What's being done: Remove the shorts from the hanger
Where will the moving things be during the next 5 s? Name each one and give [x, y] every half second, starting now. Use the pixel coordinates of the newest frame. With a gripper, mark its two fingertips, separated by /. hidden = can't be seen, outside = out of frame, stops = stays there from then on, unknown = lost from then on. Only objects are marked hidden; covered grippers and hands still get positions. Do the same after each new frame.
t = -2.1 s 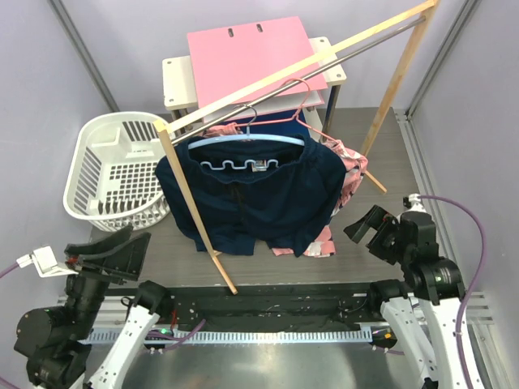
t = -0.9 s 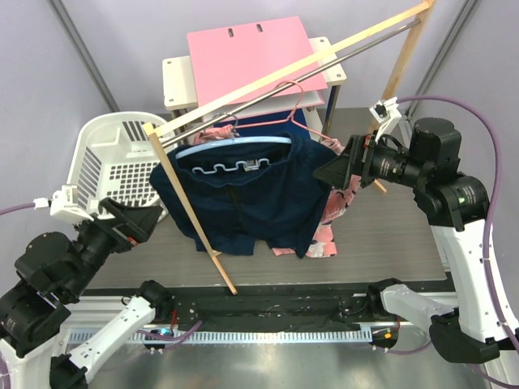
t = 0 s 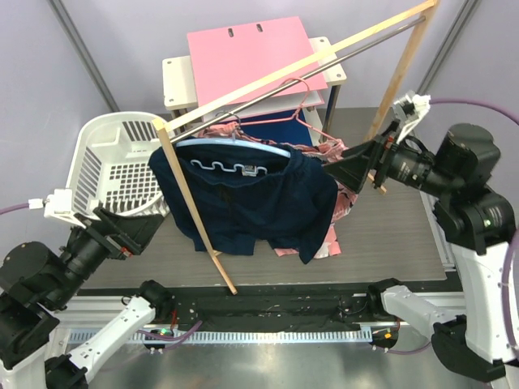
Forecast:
navy blue shorts: [246, 198] [239, 200] [239, 200] [240, 191] [246, 182] [241, 179] [243, 181] [240, 178] [241, 181] [248, 191] [252, 208]
light blue hanger: [236, 152] [227, 156] [225, 156] [229, 142] [238, 133] [234, 133] [235, 134] [233, 132] [237, 138] [256, 160] [247, 174]
robot's left gripper: [143, 217]/[163, 213] [142, 223]/[162, 222] [156, 214]/[177, 216] [150, 212]/[172, 212] [150, 203]/[172, 201] [160, 200]/[179, 198] [154, 200]/[172, 196] [141, 200]/[156, 191] [149, 202]/[159, 190] [151, 199]/[158, 187] [165, 200]/[170, 180]
robot's right gripper: [323, 165]/[340, 152] [297, 173]/[305, 163] [275, 189]/[282, 179] [273, 176]/[275, 173] [275, 176]/[278, 173] [267, 170]/[270, 166] [271, 172]/[273, 168] [270, 171]/[271, 167] [275, 177]/[275, 173] [299, 206]/[299, 201] [281, 209]/[282, 205]

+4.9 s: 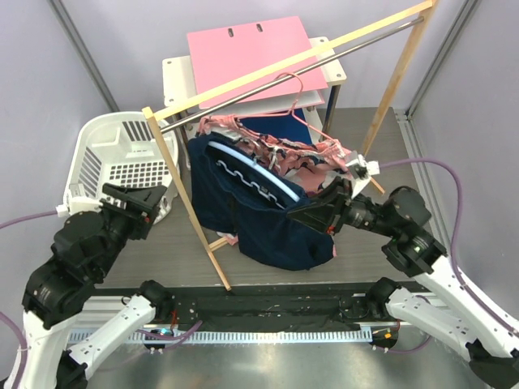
navy blue shorts: [253, 206] [250, 216] [240, 219] [232, 222] [228, 223] stops
light blue hanger: [250, 173] [232, 180] [214, 183] [200, 187] [193, 187] [191, 185] [191, 184] [192, 180] [190, 183] stops
robot's left gripper: [159, 204]/[165, 185] [183, 180]/[180, 162] [190, 173]/[184, 157] [186, 171]/[182, 161] [189, 166]/[185, 158] [191, 157]/[191, 156] [190, 157]/[190, 156] [193, 153]/[192, 153] [189, 154]/[189, 153] [188, 159]/[188, 158] [192, 159]/[191, 159]
robot's right gripper: [288, 211]/[289, 206] [267, 207]/[268, 204] [242, 203]/[243, 200] [230, 210]/[230, 208] [228, 211]/[228, 208] [233, 209]/[235, 202] [261, 223]/[268, 208] [260, 229]/[266, 219] [247, 191]/[257, 179] [234, 192]/[243, 184] [231, 195]/[235, 191]

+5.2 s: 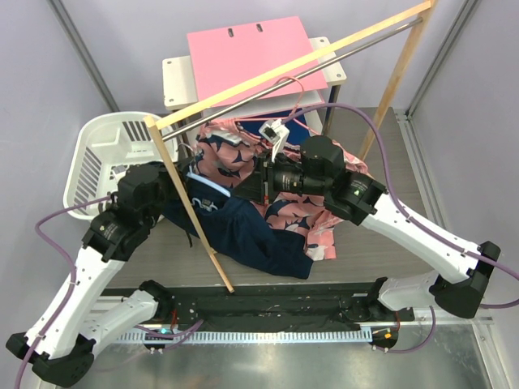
navy blue shorts: [227, 225] [229, 228] [233, 230] [237, 233] [239, 235] [239, 235] [234, 237] stops
light blue hanger: [189, 186] [193, 188] [203, 190] [212, 192] [216, 192] [216, 191] [213, 195] [217, 197] [217, 197] [214, 198] [222, 197]
robot's left gripper: [192, 159]/[191, 159] [192, 158]/[192, 157] [193, 156]/[193, 155] [196, 154]/[196, 153] [199, 152]/[199, 151] [198, 148]/[198, 147] [195, 151]/[195, 151] [204, 154]/[203, 153] [205, 154]/[204, 154] [201, 156]/[201, 156] [184, 182]/[178, 167]
robot's right gripper: [233, 192]/[233, 191] [244, 198]/[244, 198] [268, 214]/[269, 214] [285, 226]/[286, 226] [297, 236]/[298, 236] [282, 214]/[283, 214] [290, 219]/[309, 213] [269, 224]/[281, 205] [246, 224]/[259, 209] [245, 220]/[247, 218] [255, 218]/[258, 216]

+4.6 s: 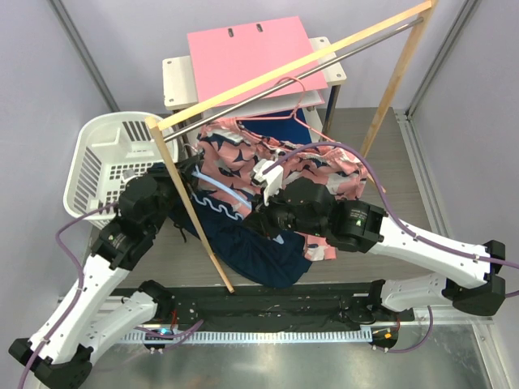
light blue hanger: [212, 198] [226, 197] [229, 201] [227, 205] [227, 205] [227, 204] [232, 203] [268, 182] [269, 164] [265, 155] [249, 154]
robot's left gripper: [199, 160]/[197, 155] [162, 199]/[161, 186] [149, 180]/[165, 169] [155, 189]/[175, 180] [163, 188]/[184, 178] [166, 182]/[171, 179] [163, 180]/[163, 180] [150, 178]/[150, 178] [154, 177]/[154, 177] [153, 178]/[153, 178] [149, 176]/[149, 176]
robot's right gripper: [245, 219]/[248, 216] [257, 219]/[260, 217] [259, 229]/[261, 226] [256, 232]/[259, 230] [256, 232]/[259, 229] [257, 232]/[259, 229] [262, 231]/[264, 228] [304, 225]/[306, 223] [306, 207]/[309, 204] [299, 204]/[302, 201] [284, 202]/[287, 199]

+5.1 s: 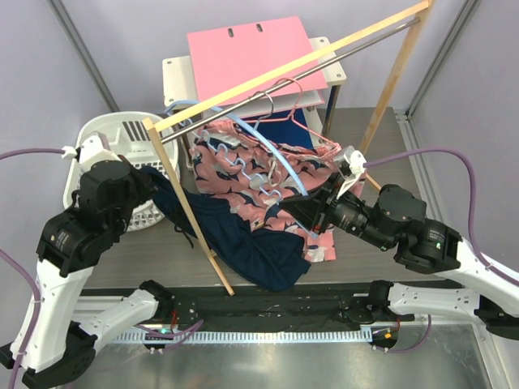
navy blue shorts: [226, 234] [223, 233] [220, 231] [227, 238] [236, 245] [236, 247] [238, 247] [238, 247] [238, 247] [221, 239] [171, 211]
light blue hanger: [246, 154] [250, 155] [250, 156] [254, 156] [261, 155] [269, 147] [254, 141] [257, 143] [261, 146] [264, 148] [268, 152]
robot's left gripper: [148, 174]/[148, 174] [144, 172]/[144, 172] [136, 163]/[136, 163] [153, 165]/[153, 165] [190, 189]/[190, 189] [179, 219]/[198, 195] [177, 234]/[196, 211] [179, 241]/[197, 220] [181, 225]/[182, 225] [161, 210]/[161, 209] [100, 172]/[100, 172]
robot's right gripper: [282, 201]/[284, 198] [279, 199]/[282, 197] [287, 215]/[309, 199] [292, 237]/[313, 226] [257, 253]/[277, 243] [263, 241]/[282, 233] [270, 243]/[290, 235] [272, 243]/[292, 236] [276, 243]/[296, 235] [276, 244]/[297, 236] [282, 239]/[302, 232]

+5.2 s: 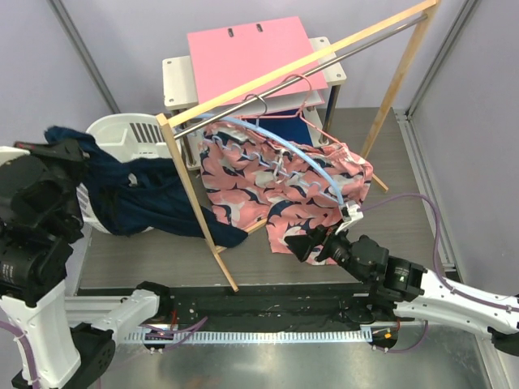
navy blue shorts: [139, 193] [122, 132] [113, 103] [124, 138] [127, 163] [131, 177] [134, 185] stops
light blue hanger: [269, 154] [267, 154] [266, 155] [267, 156] [268, 154] [267, 152] [265, 150] [262, 147] [262, 144] stops
robot's left gripper: [71, 138]/[71, 137] [8, 7]/[9, 7] outside [45, 45]/[45, 45] [63, 88]/[65, 82] [59, 108]/[71, 71] [133, 149]/[149, 122] [146, 178]/[168, 159] [153, 180]/[175, 162] [155, 183]/[177, 165] [160, 184]/[180, 166]
robot's right gripper: [286, 237]/[307, 231] [294, 231]/[316, 226] [298, 223]/[323, 219] [306, 221]/[330, 218] [309, 222]/[333, 219] [312, 222]/[336, 219] [338, 218]/[359, 219] [384, 159]/[411, 164] [324, 132]/[359, 131] [301, 109]/[324, 107] [293, 113]/[308, 111]

